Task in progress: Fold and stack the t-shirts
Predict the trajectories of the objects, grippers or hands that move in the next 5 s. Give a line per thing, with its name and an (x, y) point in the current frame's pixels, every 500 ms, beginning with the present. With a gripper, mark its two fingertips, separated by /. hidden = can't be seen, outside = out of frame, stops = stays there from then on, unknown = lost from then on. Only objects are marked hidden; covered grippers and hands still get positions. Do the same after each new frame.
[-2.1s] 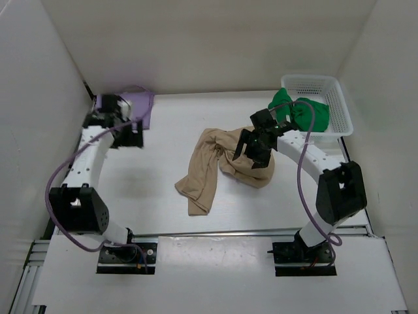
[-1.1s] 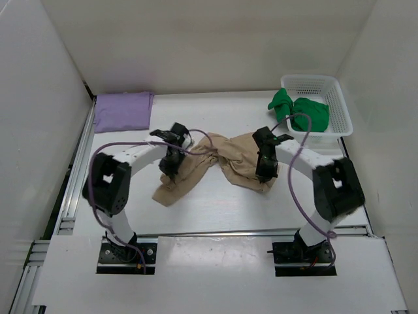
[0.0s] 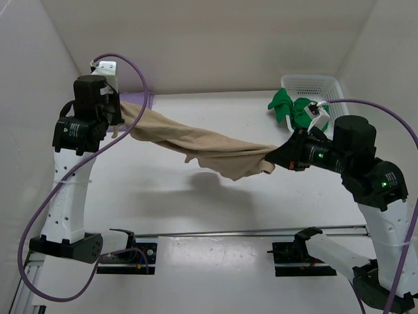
tan t-shirt: (198, 144) (188, 166) (187, 165) (187, 165) (192, 165) (202, 164) (208, 165) (209, 160) (209, 158) (212, 191) (232, 240)
robot's left gripper: (114, 109)/(116, 109) (143, 117)/(162, 120) (132, 132)/(154, 134) (143, 173)/(162, 175) (162, 175)/(162, 175) (208, 135)/(208, 135) (200, 119)/(216, 124) (122, 136)/(143, 135) (128, 153)/(148, 152) (141, 159)/(161, 161) (177, 195)/(192, 205)
robot's right gripper: (265, 155)/(265, 155) (246, 127)/(261, 141) (220, 179)/(242, 178) (196, 190)/(216, 181) (208, 193)/(228, 184) (228, 195)/(250, 190) (206, 200)/(226, 189) (186, 203)/(200, 189) (197, 192)/(197, 192) (257, 130)/(257, 130) (253, 154)/(253, 154)

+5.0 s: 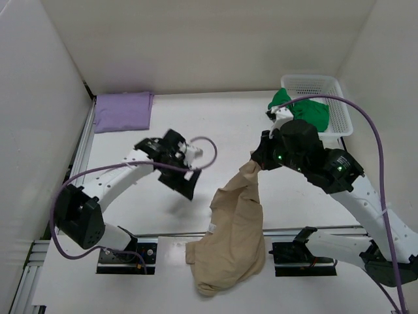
tan t-shirt: (233, 241) (233, 240) (234, 233) (226, 191) (208, 138) (214, 172) (214, 170) (214, 167) (214, 166) (218, 165) (232, 161)
robot's left gripper: (176, 190)/(192, 199) (183, 226)/(195, 238) (190, 239)/(192, 242) (183, 168)/(183, 168) (148, 137)/(148, 137) (116, 132)/(116, 132) (106, 106)/(106, 106) (99, 108)/(99, 108) (104, 123)/(104, 123) (140, 117)/(142, 117) (190, 134)/(205, 142)
robot's right gripper: (252, 155)/(252, 155) (256, 152)/(256, 152) (262, 148)/(262, 148) (262, 127)/(262, 127) (270, 126)/(270, 126) (297, 145)/(297, 145) (306, 117)/(306, 117) (298, 152)/(298, 152) (298, 156)/(298, 156) (285, 141)/(285, 141) (275, 138)/(275, 138)

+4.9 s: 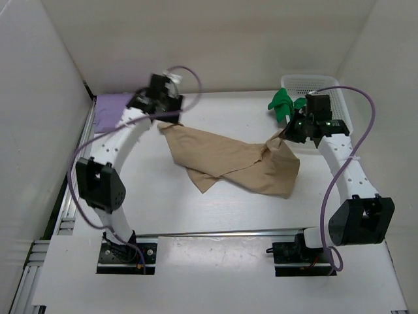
tan t-shirt: (233, 161) (231, 161) (231, 162) (231, 162) (244, 139) (226, 120) (214, 165) (213, 167) (214, 159) (215, 147) (220, 100)
robot's left gripper: (164, 116)/(178, 120) (206, 166)/(218, 177) (209, 167)/(220, 178) (216, 168)/(216, 168) (187, 103)/(187, 103) (161, 94)/(161, 94) (146, 192)/(165, 201) (113, 190)/(134, 187) (127, 190)/(145, 186) (138, 182)/(138, 182) (117, 55)/(117, 55)
robot's right gripper: (281, 135)/(281, 135) (276, 145)/(276, 145) (280, 148)/(280, 148) (281, 148)/(281, 148) (300, 97)/(300, 97) (296, 91)/(296, 91) (257, 215)/(271, 220) (270, 208)/(287, 218) (273, 218)/(283, 224) (272, 204)/(272, 204) (310, 55)/(310, 55)

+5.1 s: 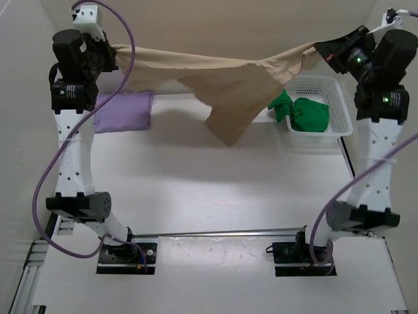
tan t-shirt: (222, 82) (220, 129) (217, 147) (217, 146) (217, 144) (217, 143) (217, 143) (217, 143) (217, 145) (215, 163) (214, 177)
robot's left gripper: (114, 51)/(114, 51) (134, 144)/(134, 144) (129, 191)/(129, 191) (130, 174)/(130, 174) (135, 156)/(135, 156) (136, 157)/(136, 157) (120, 155)/(131, 150) (132, 175)/(145, 170) (138, 168)/(138, 168) (127, 190)/(127, 190) (121, 183)/(138, 186)
robot's right gripper: (317, 45)/(317, 45) (285, 164)/(285, 164) (277, 208)/(277, 208) (283, 169)/(283, 169) (281, 147)/(281, 147) (272, 146)/(272, 146) (269, 136)/(284, 141) (271, 177)/(288, 186) (280, 177)/(280, 177) (286, 197)/(286, 197) (285, 216)/(286, 217)

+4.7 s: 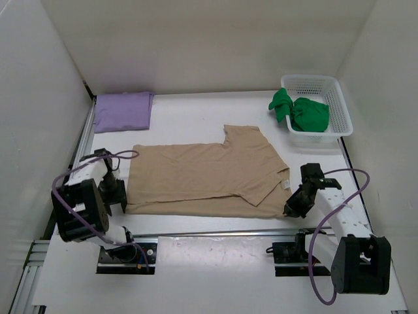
robot's left gripper: (112, 214)/(124, 211) (145, 179)/(163, 187) (157, 193)/(171, 206) (155, 187)/(170, 198) (158, 184)/(174, 194) (157, 192)/(172, 204) (158, 188)/(174, 199) (157, 188)/(173, 199) (157, 190)/(172, 201) (152, 174)/(168, 182) (155, 183)/(172, 194)

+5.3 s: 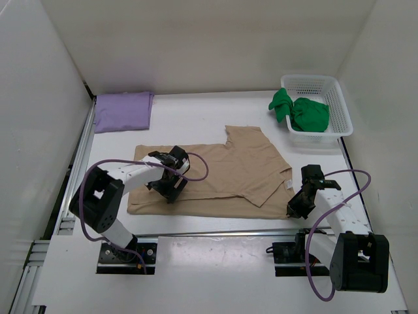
robot's left gripper: (152, 190)/(168, 201) (152, 190)/(169, 202) (152, 190)/(168, 202) (121, 191)/(142, 191) (126, 214)/(138, 212) (133, 219)/(133, 219) (131, 221)/(131, 221) (110, 208)/(130, 207) (117, 207)/(135, 214) (113, 202)/(131, 208) (114, 188)/(133, 194)
robot's right gripper: (289, 214)/(290, 215) (289, 214)/(290, 215) (290, 213)/(291, 214) (292, 213)/(293, 214) (293, 213)/(293, 213) (293, 212)/(293, 212) (294, 215)/(294, 215) (288, 203)/(300, 216) (258, 194)/(273, 198) (263, 198)/(273, 203) (263, 197)/(273, 203)

